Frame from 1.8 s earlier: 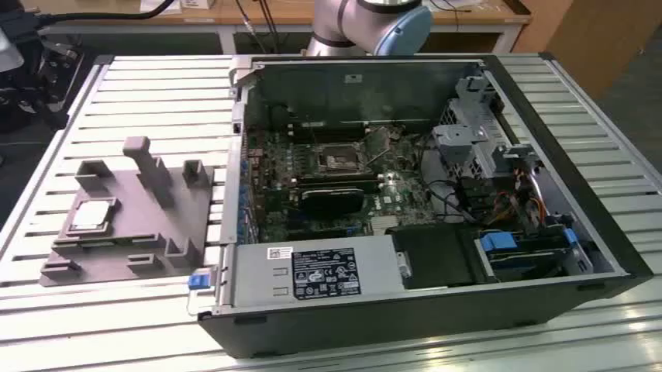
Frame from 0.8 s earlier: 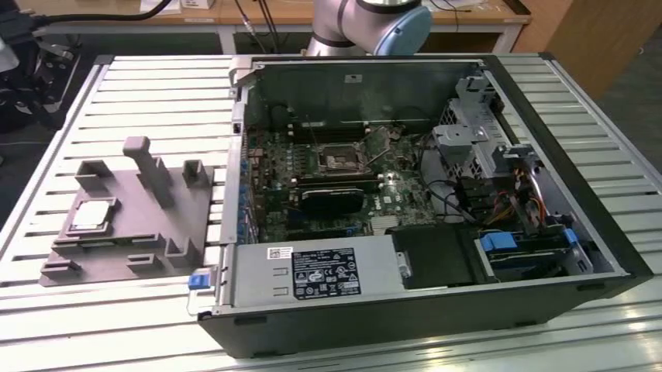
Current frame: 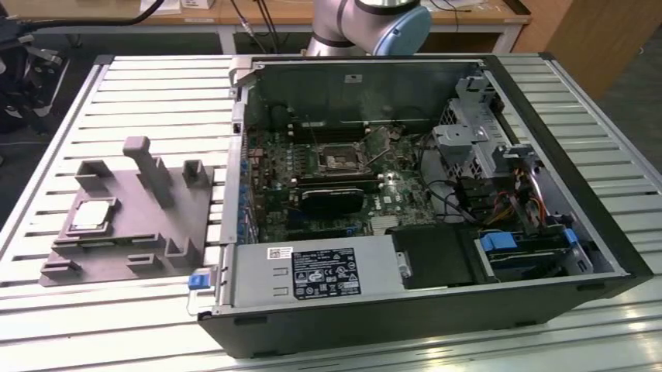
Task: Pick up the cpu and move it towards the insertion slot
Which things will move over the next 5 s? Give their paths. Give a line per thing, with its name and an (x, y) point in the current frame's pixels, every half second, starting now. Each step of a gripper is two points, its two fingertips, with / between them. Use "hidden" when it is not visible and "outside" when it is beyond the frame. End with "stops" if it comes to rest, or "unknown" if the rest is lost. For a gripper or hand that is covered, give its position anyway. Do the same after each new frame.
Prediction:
gripper: (49, 131)/(49, 131) (50, 133)/(50, 133) (52, 136)/(52, 136) (53, 139)/(53, 139) (65, 144)/(45, 145) (75, 148)/(40, 150) (83, 151)/(37, 153) (85, 154)/(39, 156) (87, 156)/(41, 158) (89, 160)/(44, 162) (92, 164)/(48, 166)

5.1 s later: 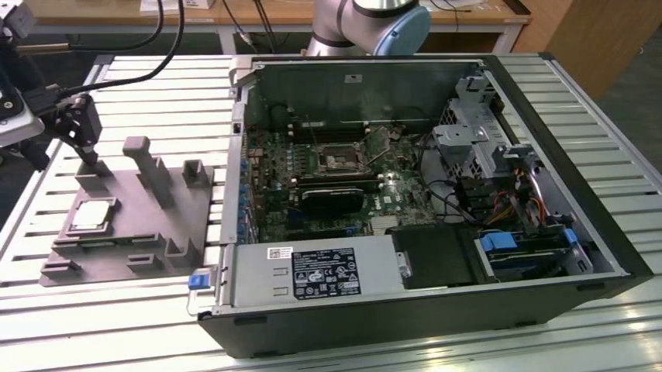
gripper: (93, 165)/(48, 167) (94, 168)/(50, 171) (95, 171)/(51, 174) (96, 173)/(53, 176) (97, 175)/(54, 178) (98, 177)/(55, 179) (99, 178)/(56, 180) (100, 179)/(57, 182) (100, 181)/(58, 183) (100, 183)/(58, 186) (102, 187)/(60, 189)

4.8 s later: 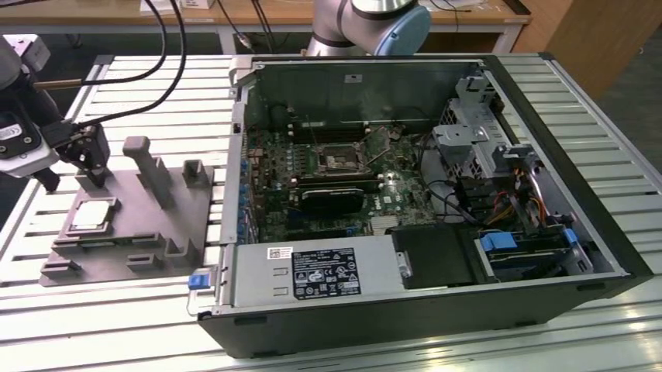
gripper: (101, 185)/(59, 188) (102, 189)/(60, 191) (103, 190)/(61, 193) (104, 192)/(62, 195) (104, 193)/(63, 196) (105, 194)/(64, 197) (107, 197)/(66, 200) (108, 200)/(68, 203) (107, 203)/(68, 206) (107, 206)/(68, 209) (111, 208)/(67, 212)

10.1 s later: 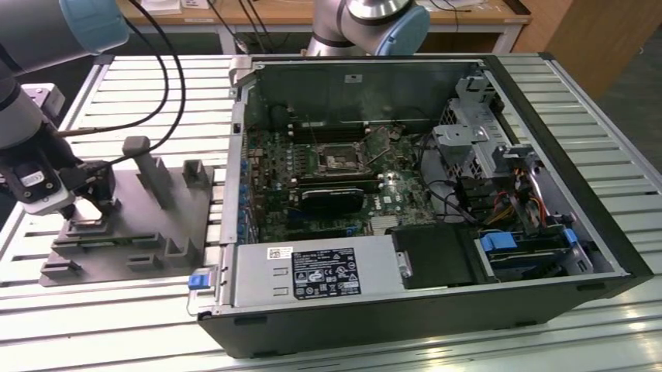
square silver CPU: (87, 209) (86, 208) (85, 207) (84, 206) (83, 204) (82, 203) (81, 202) (80, 201) (79, 200) stops
gripper: (106, 212)/(75, 214) (106, 211)/(75, 214) (105, 210)/(74, 213) (104, 209)/(73, 211) (103, 208)/(71, 210) (102, 207)/(70, 209) (101, 205)/(69, 208) (100, 205)/(68, 207) stops

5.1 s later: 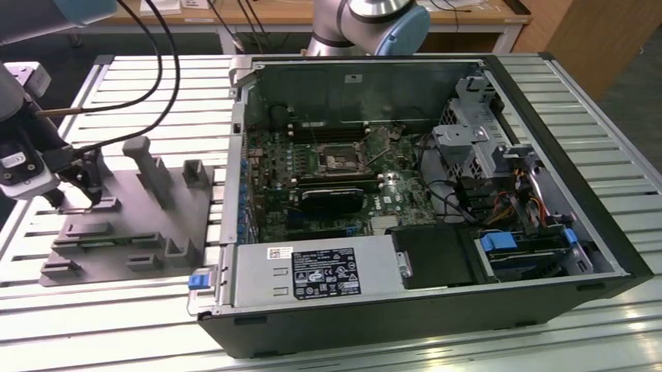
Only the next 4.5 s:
square silver CPU: (76, 196) (74, 194) (73, 193) (71, 192) (70, 191) (69, 189) (67, 187) (66, 186) stops
gripper: (97, 201)/(64, 203) (95, 199)/(63, 201) (94, 197)/(61, 200) (93, 196)/(60, 198) (92, 194)/(58, 197) (90, 193)/(57, 195) (89, 192)/(55, 194) (88, 190)/(54, 193) stops

